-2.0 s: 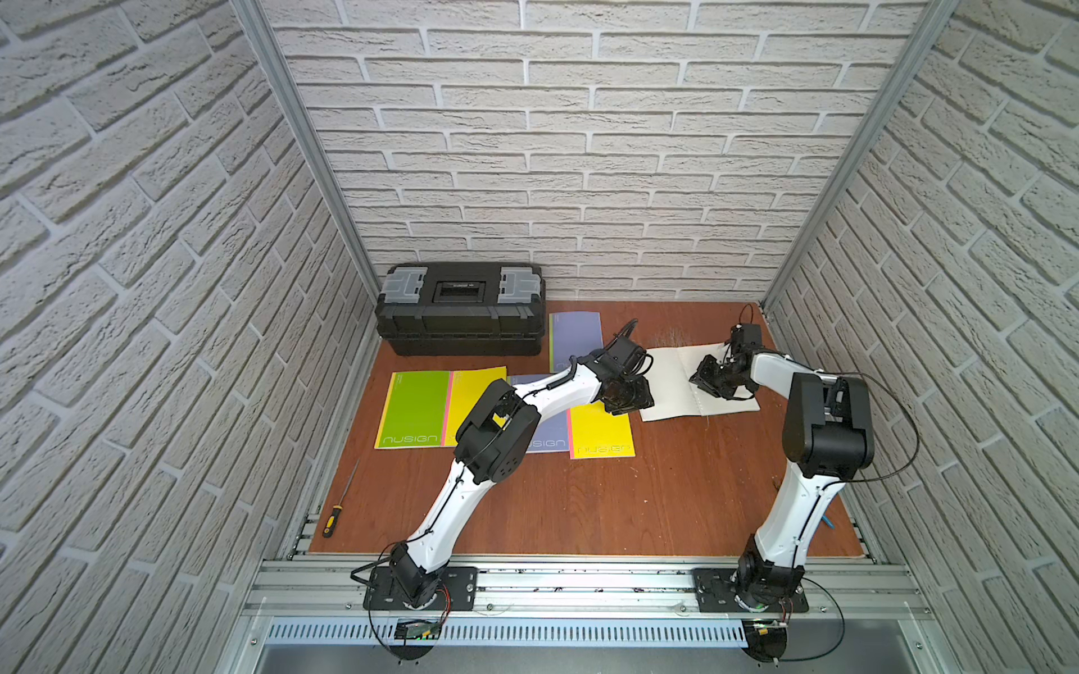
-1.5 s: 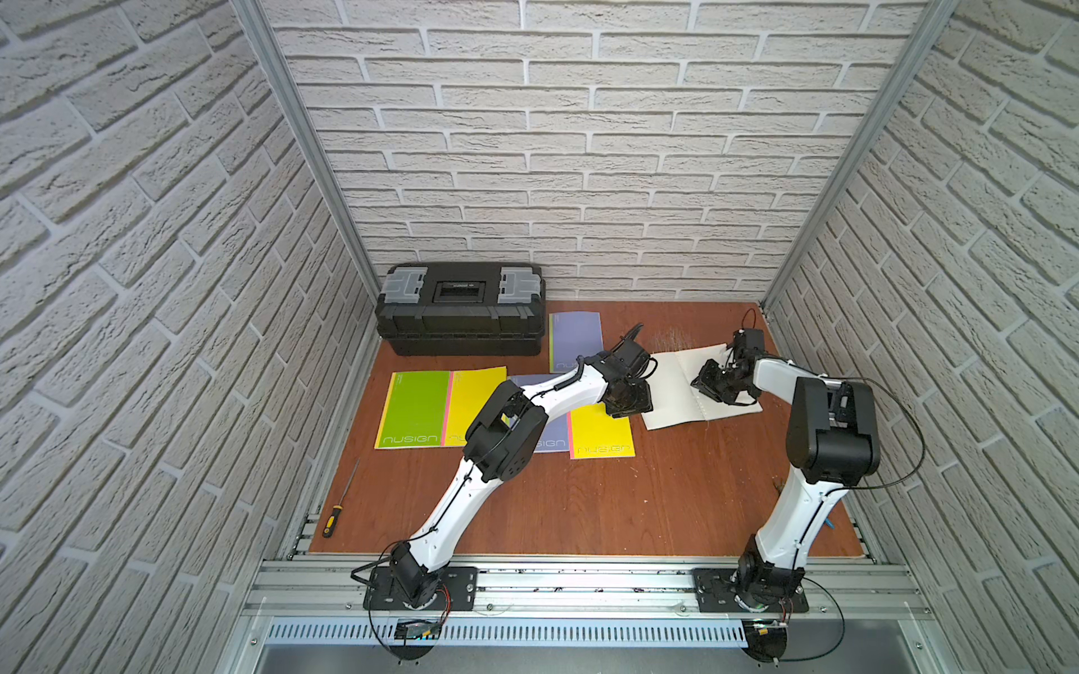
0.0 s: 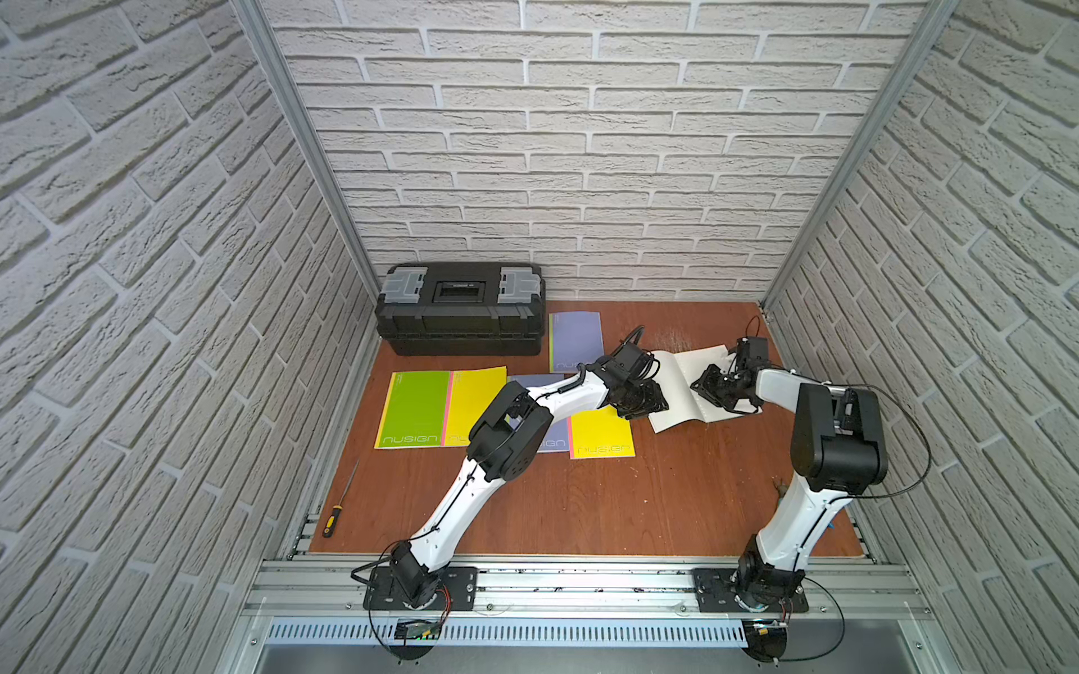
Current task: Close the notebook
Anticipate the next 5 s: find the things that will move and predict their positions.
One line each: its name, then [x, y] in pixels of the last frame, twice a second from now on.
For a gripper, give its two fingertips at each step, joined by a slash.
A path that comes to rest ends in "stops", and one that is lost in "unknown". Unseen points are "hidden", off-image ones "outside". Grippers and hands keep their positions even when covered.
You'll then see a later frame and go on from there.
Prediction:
robot's left gripper: [651, 414]/[670, 408] [652, 414]/[670, 409] [648, 414]/[665, 409] [651, 411]/[668, 405] [656, 403]/[673, 398] [668, 392]/[685, 387] [681, 390]/[699, 387] [700, 375]/[722, 380] [691, 374]/[713, 379] [637, 369]/[661, 368] [622, 394]/[647, 391]
robot's right gripper: [691, 387]/[698, 393] [689, 391]/[695, 397] [686, 393]/[692, 399] [683, 394]/[690, 400] [684, 399]/[692, 405] [699, 387]/[708, 395] [711, 385]/[722, 393] [718, 382]/[731, 391] [725, 382]/[739, 391] [707, 394]/[715, 400] [692, 396]/[698, 400]

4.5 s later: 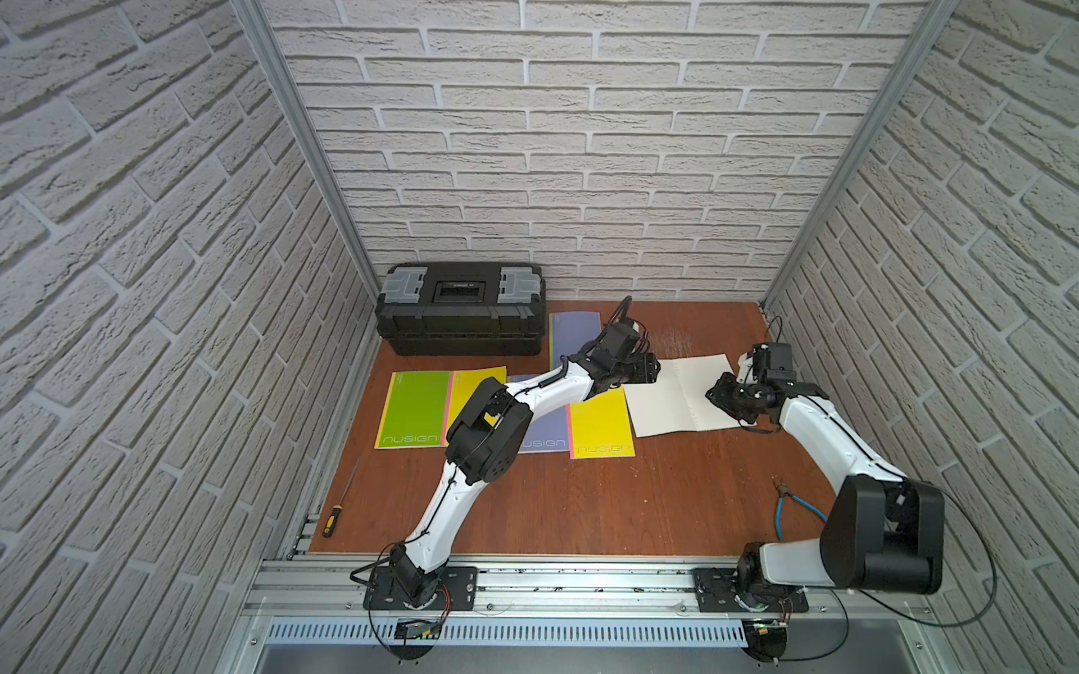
robot's left gripper: [637, 369]/[661, 368] [622, 394]/[647, 391] [625, 406]/[650, 401] [629, 410]/[654, 406] [639, 413]/[665, 408] [635, 421]/[663, 417] [635, 425]/[664, 422] [640, 424]/[669, 420] [644, 415]/[670, 408] [645, 404]/[670, 396] [635, 393]/[660, 385]

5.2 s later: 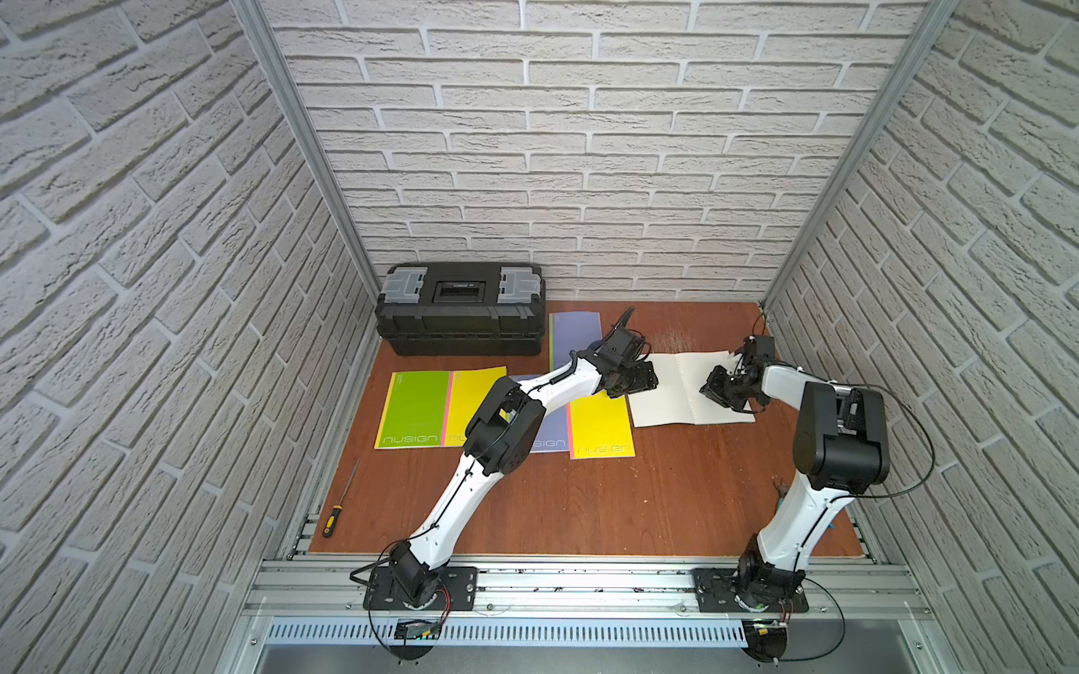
robot's left gripper: [631, 388]/[658, 382] [624, 385]/[652, 381] [631, 397]/[660, 393] [629, 401]/[658, 396] [632, 404]/[663, 397] [643, 404]/[673, 397] [653, 403]/[682, 396] stops
robot's right gripper: [702, 391]/[706, 395] [702, 392]/[706, 395] [702, 392]/[707, 395] [704, 392]/[708, 396] [704, 395]/[708, 398] [702, 398]/[706, 402] [689, 403]/[694, 407] [685, 405]/[689, 409] [678, 407]/[682, 410] [669, 409]/[673, 412] [666, 411]/[670, 415]

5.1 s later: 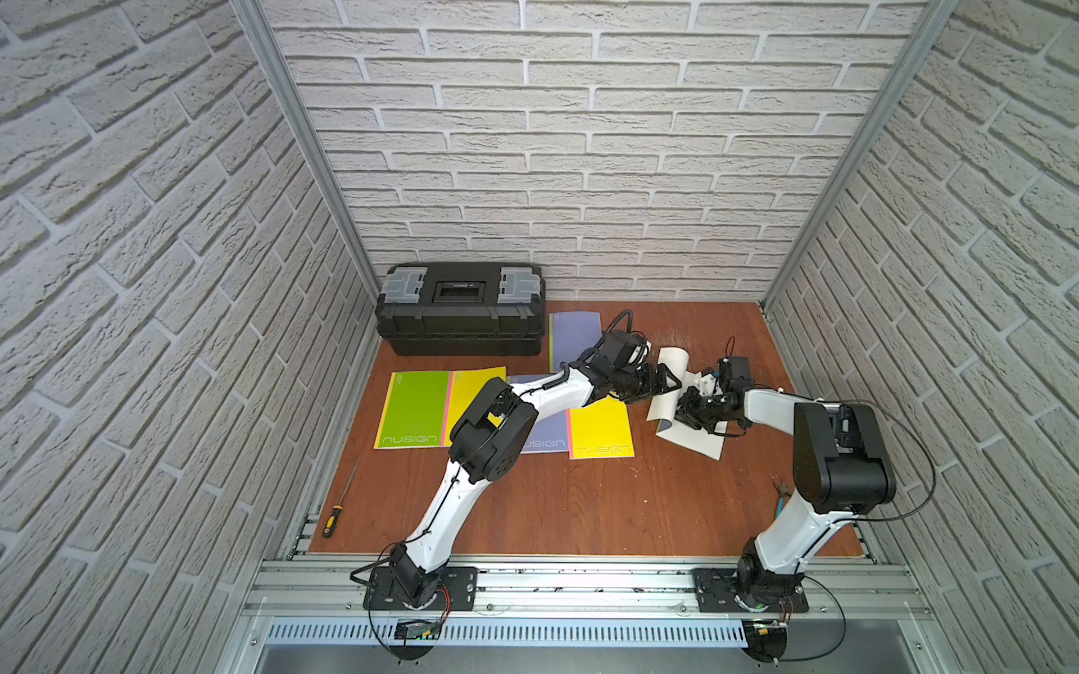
lavender notebook with white pages: [693, 404] [686, 405] [675, 406] [673, 404] [673, 404] [673, 404] [673, 404] [669, 401] [667, 399] [670, 398] [677, 398]
robot's left gripper: [657, 395]/[682, 387] [666, 389]/[690, 381] [666, 396]/[691, 387] [613, 389]/[643, 384] [600, 389]/[631, 388] [597, 394]/[628, 393] [599, 394]/[629, 393] [599, 395]/[629, 394] [605, 396]/[634, 395] [617, 400]/[645, 397] [637, 393]/[664, 389]
robot's right gripper: [666, 412]/[670, 415] [671, 413]/[675, 417] [672, 406]/[676, 410] [696, 404]/[708, 413] [711, 416]/[726, 427] [716, 426]/[729, 434] [717, 430]/[729, 438] [718, 418]/[727, 425] [716, 411]/[725, 417] stops

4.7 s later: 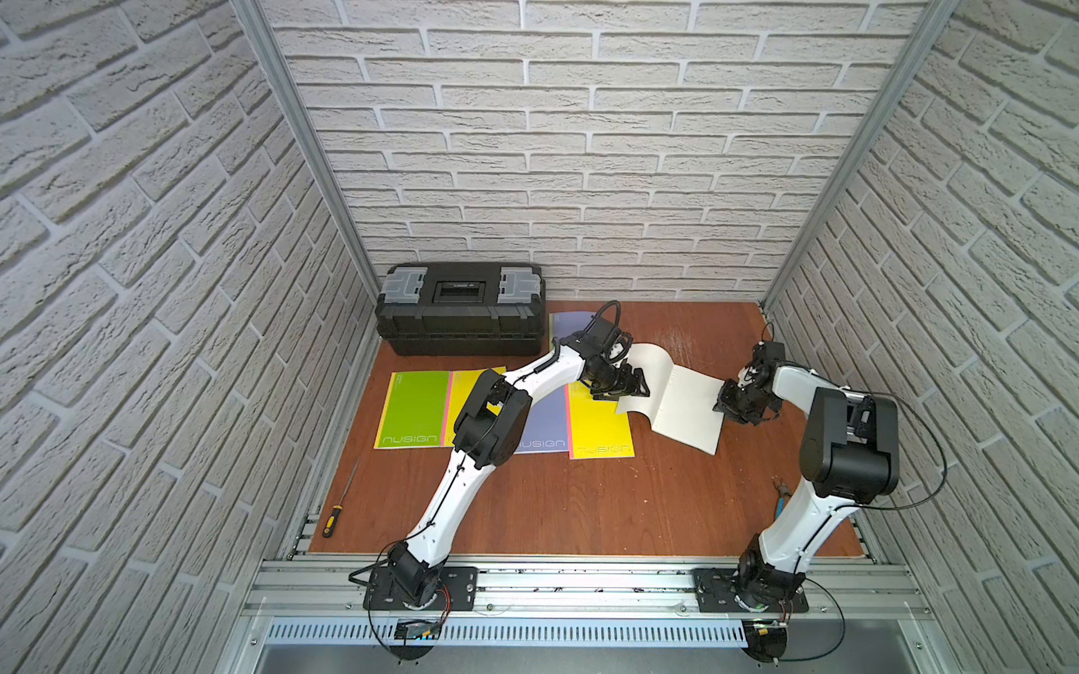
robot's left gripper: [623, 399]/[651, 395] [645, 393]/[671, 389] [664, 395]/[689, 391] [691, 406]/[718, 408] [680, 399]/[708, 404] [676, 407]/[697, 412] [672, 411]/[690, 414] [672, 411]/[691, 414] [672, 411]/[690, 413] [661, 407]/[682, 410] [638, 399]/[660, 402]
robot's right gripper: [714, 409]/[722, 415] [711, 408]/[719, 414] [703, 406]/[711, 412] [715, 400]/[724, 408] [735, 391]/[745, 399] [733, 397]/[740, 404] [725, 401]/[729, 404] [705, 409]/[707, 411] [694, 412]/[696, 413] stops

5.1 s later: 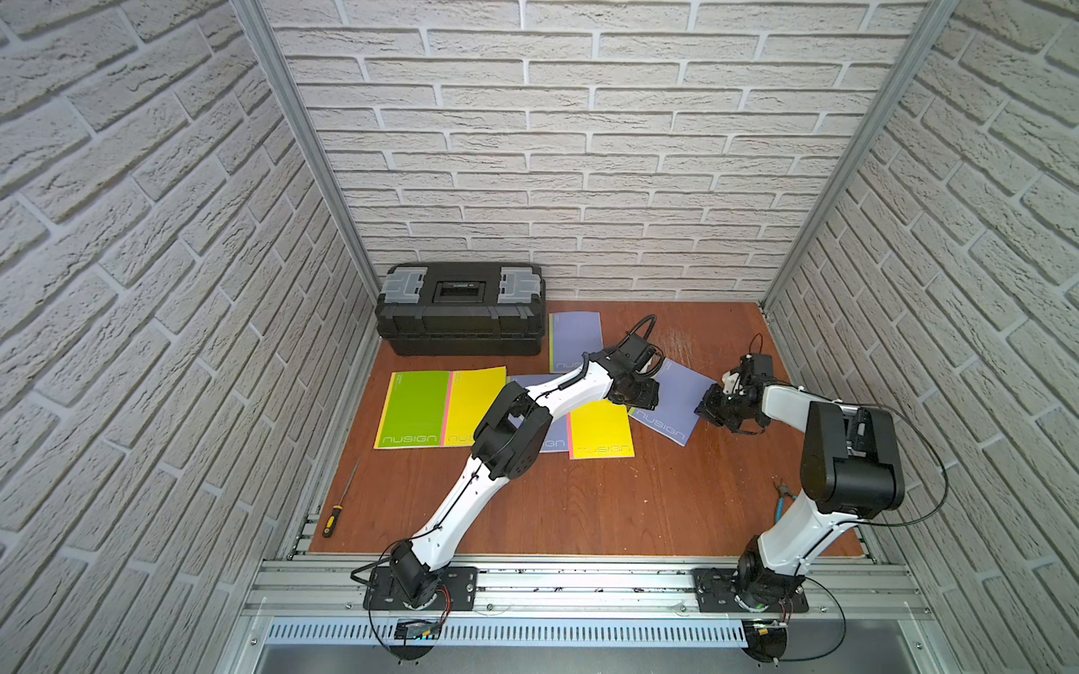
robot's left gripper: [636, 399]/[658, 402] [635, 402]/[654, 406] [642, 416]/[661, 420] [642, 427]/[663, 431] [643, 426]/[664, 430] [644, 423]/[665, 427] [643, 425]/[665, 430] [654, 435]/[676, 439] [637, 423]/[658, 427] [593, 383]/[617, 387] [552, 372]/[582, 378]
robot's right gripper: [696, 411]/[697, 412] [696, 411]/[697, 412] [698, 407]/[699, 408] [695, 406]/[696, 406] [688, 402]/[689, 403] [688, 402]/[689, 403] [688, 402]/[689, 403] [688, 402]/[689, 402] [688, 402]/[689, 403] [692, 404]/[693, 404] [703, 378]/[707, 380]

